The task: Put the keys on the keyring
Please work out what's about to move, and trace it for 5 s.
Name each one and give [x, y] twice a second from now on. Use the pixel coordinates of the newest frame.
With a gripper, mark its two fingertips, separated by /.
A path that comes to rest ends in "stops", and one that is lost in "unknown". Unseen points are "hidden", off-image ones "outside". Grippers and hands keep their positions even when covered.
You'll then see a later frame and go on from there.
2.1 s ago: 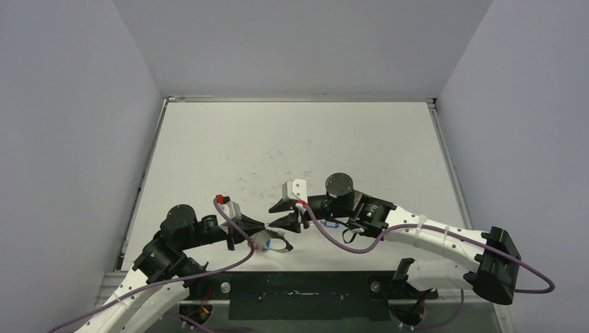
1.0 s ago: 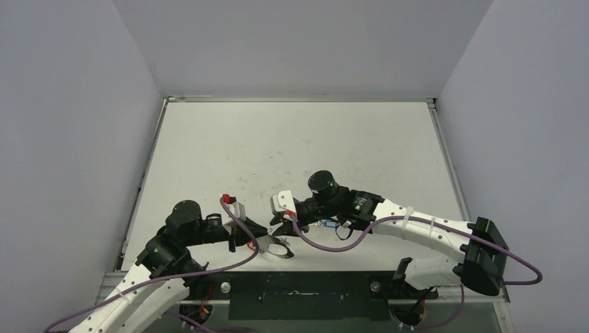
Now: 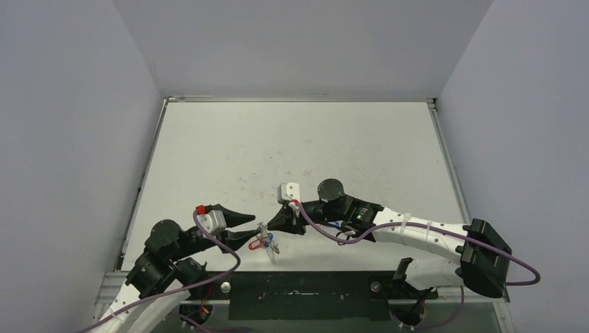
second key with blue tag: [329, 224] hidden [329, 224] [329, 224] [329, 224] [329, 224] [329, 224] hidden hidden [315, 220] [301, 226]
robot's left gripper: [256, 217]/[260, 229] [256, 216]/[260, 226] [263, 217]/[264, 222] [264, 219]/[265, 221] [262, 225]/[262, 227] [261, 227]/[261, 229] [261, 227]/[261, 229] [261, 227]/[261, 229] [261, 227]/[261, 229] [262, 227]/[263, 229] [268, 224]/[269, 226]
robot's right gripper: [267, 227]/[267, 225] [266, 222]/[266, 220] [265, 222]/[265, 219] [266, 221]/[266, 218] [283, 216]/[297, 184] [317, 210]/[343, 199] [319, 221]/[333, 211] [320, 224]/[326, 219] [320, 220]/[322, 219] [313, 212]/[314, 211] [302, 221]/[303, 219]

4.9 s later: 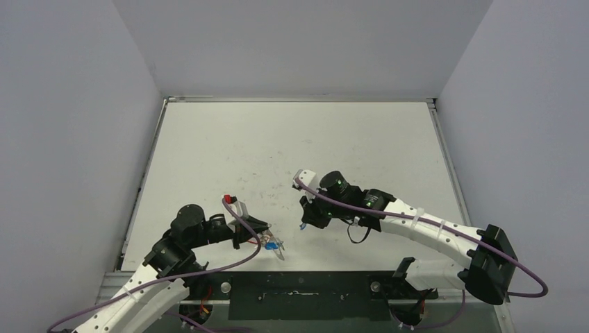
second key with blue tag: [303, 225] [291, 227] [286, 230] [280, 231] [278, 231] [278, 231] [278, 231] [277, 232] [278, 234] stops
robot's right gripper: [303, 220]/[304, 219] [290, 223]/[291, 221] [284, 226]/[284, 224] [278, 227]/[278, 225] [276, 226]/[276, 224] [278, 222]/[279, 220] [277, 226]/[283, 214] [283, 228]/[292, 200] [285, 227]/[287, 206] [277, 233]/[277, 223] [274, 232]/[273, 222]

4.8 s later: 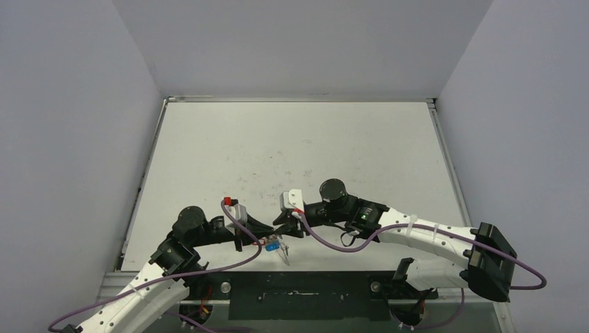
key with red tag: [263, 242] [264, 242] [264, 242] [265, 242] [268, 242] [274, 242] stops
key with blue tag: [272, 247] [272, 247] [272, 247] [273, 247] [277, 246] [294, 244] stops
robot's right gripper: [273, 232]/[272, 224] [280, 228]/[280, 216] [276, 233]/[275, 222] [274, 231]/[274, 229] [280, 230]/[280, 228] [285, 228]/[285, 226] [285, 230]/[286, 228] [285, 231]/[285, 228] [285, 231]/[286, 226] [289, 229]/[290, 212] [282, 231]/[282, 222]

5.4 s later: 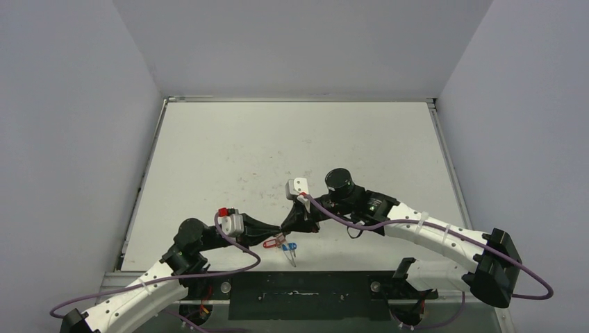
key with red tag: [271, 244] [273, 244] [277, 243] [277, 242] [277, 242] [276, 242] [273, 243] [273, 243] [281, 240] stops
second key with blue tag: [284, 239] [289, 234] [290, 233] [290, 234] [288, 235] [286, 237] [285, 238] [286, 236] [293, 231] stops
robot's left gripper: [281, 228]/[281, 230] [278, 221]/[279, 227] [280, 220]/[282, 229] [283, 224]/[284, 230] [284, 227]/[284, 229] [282, 228]/[282, 230] [281, 225]/[282, 228] [281, 225]/[282, 227] [276, 216]/[278, 224] [280, 221]/[282, 230] [286, 221]/[288, 230]
robot's right gripper: [281, 229]/[281, 227] [286, 226]/[286, 224] [283, 224]/[283, 222] [283, 228]/[283, 226] [283, 229]/[283, 224] [289, 226]/[291, 209] [283, 229]/[282, 218] [281, 226]/[281, 223] [287, 223]/[287, 221] [288, 226]/[289, 224] [287, 229]/[287, 226]

